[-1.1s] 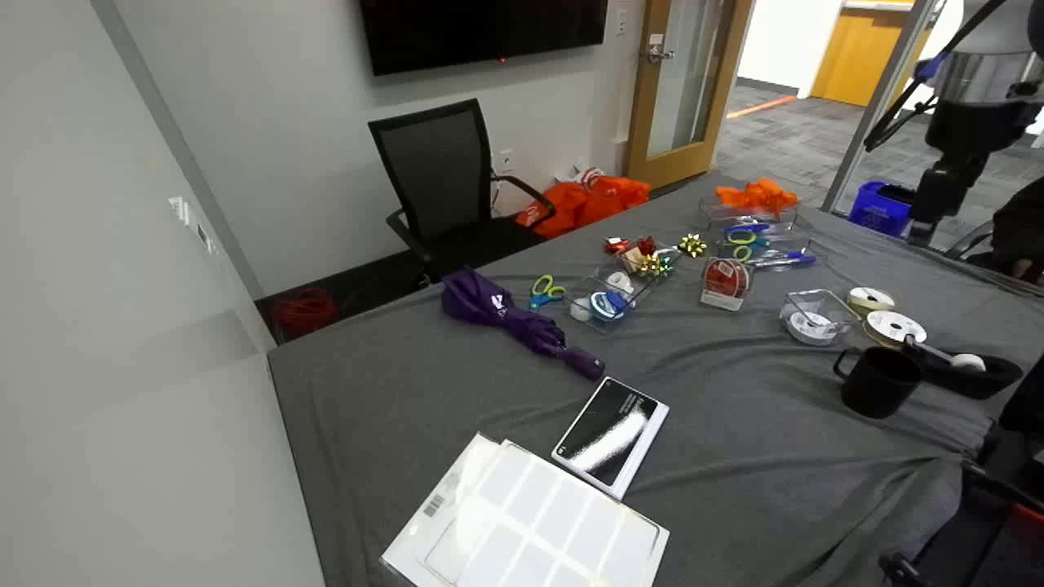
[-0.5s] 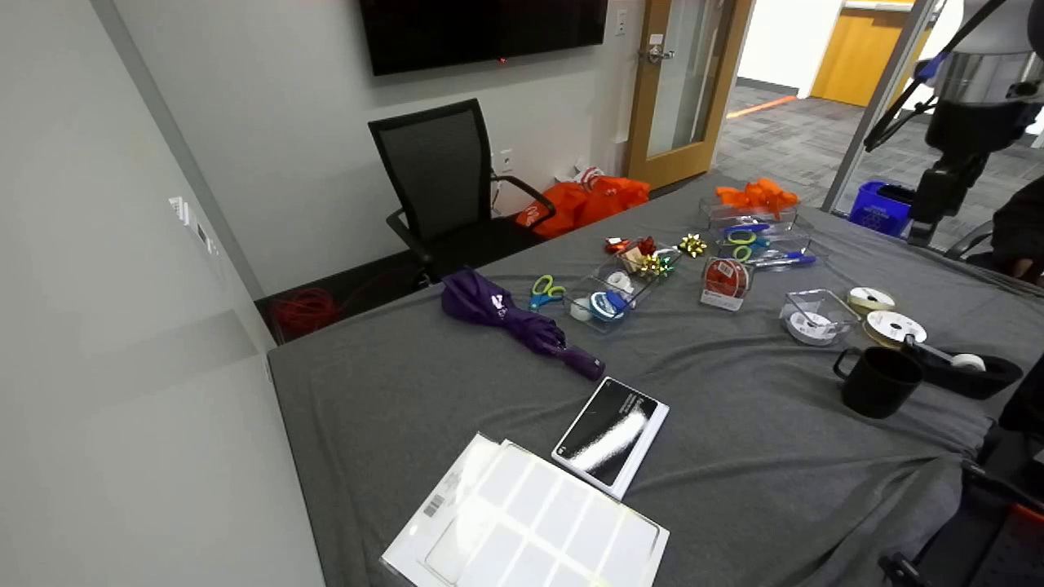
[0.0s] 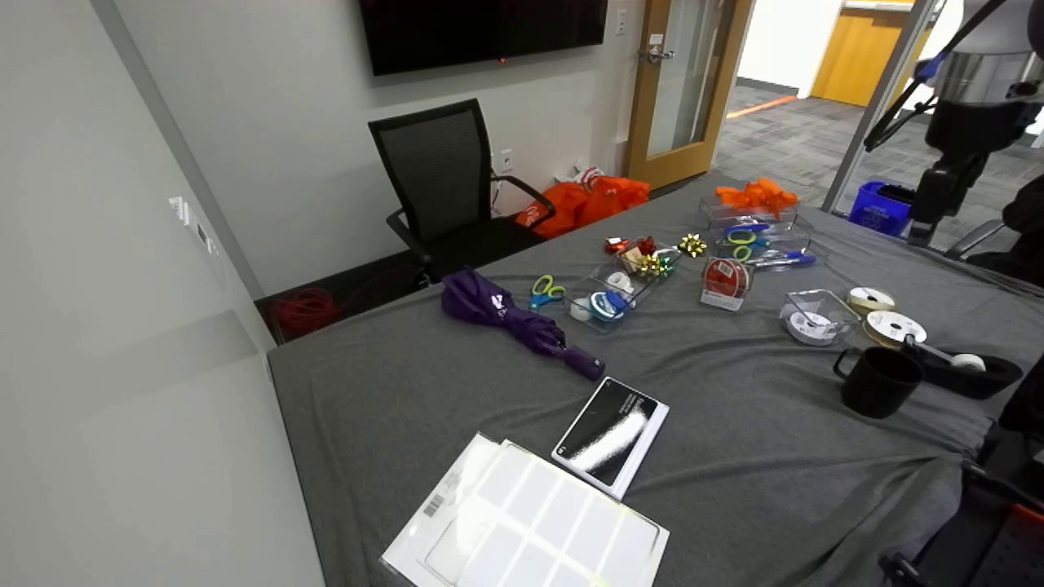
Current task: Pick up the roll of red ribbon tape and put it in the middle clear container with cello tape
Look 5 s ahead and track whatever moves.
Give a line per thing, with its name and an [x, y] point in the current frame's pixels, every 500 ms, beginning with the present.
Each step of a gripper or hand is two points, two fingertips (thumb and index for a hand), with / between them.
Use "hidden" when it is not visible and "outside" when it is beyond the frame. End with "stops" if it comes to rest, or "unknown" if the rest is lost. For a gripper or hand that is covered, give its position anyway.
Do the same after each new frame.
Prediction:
human hand: outside outside [1029, 233]/[1015, 245] outside outside [1032, 165]/[1014, 176] [1031, 192]/[1013, 202] [1039, 212]/[1026, 223] outside outside outside
gripper: [943, 211]/[918, 240] [930, 211]/[899, 233] [873, 176]/[835, 181] [818, 168]/[779, 168] [818, 163]/[780, 162] [781, 187]/[743, 184] [749, 219]/[713, 218] [744, 240]/[710, 244] [739, 252]/[707, 256] [737, 261]/[706, 264] [728, 270]/[714, 271]

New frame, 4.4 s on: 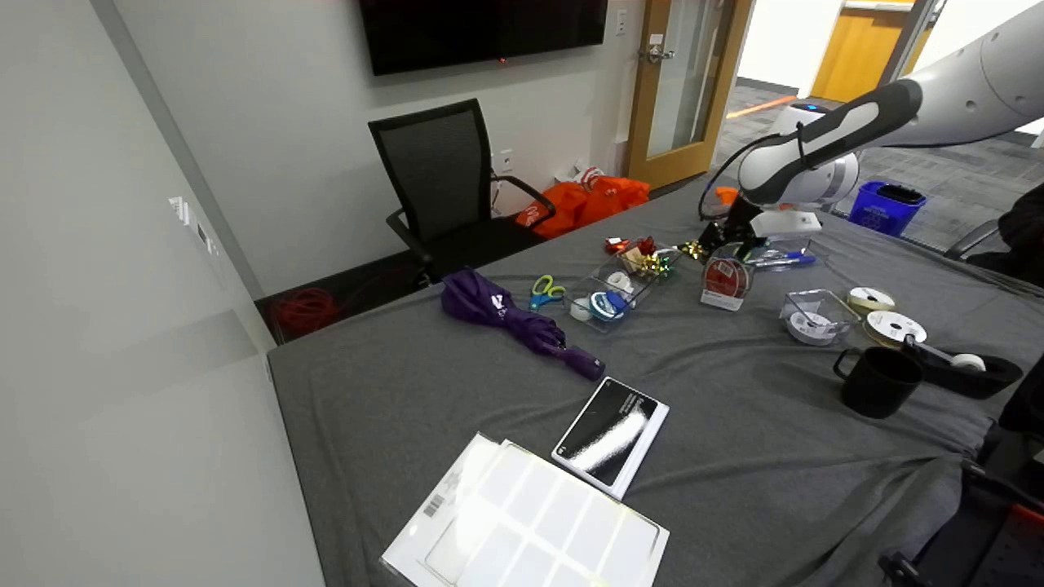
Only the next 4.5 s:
red ribbon roll: [726, 279] [724, 280] [723, 280] [726, 272] [726, 254] [701, 237] [652, 228] [632, 241] [635, 257] [638, 265]
human hand: outside outside outside outside outside [1025, 153]/[1001, 158] [985, 191]/[960, 196] [989, 212]/[962, 219] [1011, 209]/[992, 213] [1022, 200]/[1002, 206]
gripper: [737, 259]/[705, 262] [730, 269]/[712, 271] [727, 270]/[716, 271] [731, 258]/[720, 258] [736, 242]/[725, 241] [710, 224]/[699, 221] [661, 218]/[650, 212] [641, 232]/[631, 226] [652, 251]/[639, 244] [675, 248]/[645, 237]

